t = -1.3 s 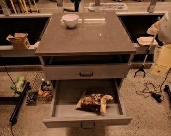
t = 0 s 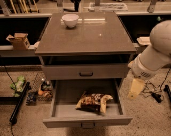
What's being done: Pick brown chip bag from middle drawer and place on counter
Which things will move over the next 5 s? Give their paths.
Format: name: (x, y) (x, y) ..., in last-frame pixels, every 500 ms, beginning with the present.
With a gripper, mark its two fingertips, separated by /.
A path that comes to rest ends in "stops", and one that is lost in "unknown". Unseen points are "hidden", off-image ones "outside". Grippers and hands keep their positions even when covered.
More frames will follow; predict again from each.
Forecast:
brown chip bag: (94, 102) (94, 102) (94, 102) (94, 102) (94, 102) (94, 102) (94, 103) (94, 103) (95, 102) (103, 93) (107, 89)
robot gripper: (130, 99)/(128, 92) (122, 105)/(121, 98) (117, 106)/(116, 99) (107, 107)/(107, 100) (100, 107)/(100, 100) (97, 108)/(97, 101) (93, 108)/(93, 101) (94, 106)/(94, 102) (95, 103)/(96, 100) (103, 94)/(104, 89) (107, 90)/(108, 84)

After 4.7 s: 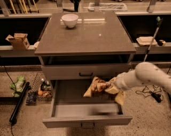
brown chip bag: (105, 90) (108, 88) (110, 87) (110, 73) (110, 60) (108, 58) (106, 51) (106, 42) (107, 32) (108, 28) (108, 28)
robot gripper: (106, 91)/(106, 86) (108, 90)/(109, 84) (110, 88)/(111, 82) (110, 74)/(111, 67) (109, 61)/(110, 53) (108, 59)/(109, 51) (106, 51)/(107, 44) (105, 40)/(107, 34) (107, 28)/(108, 25) (109, 23)/(111, 20) (108, 23)/(110, 20)

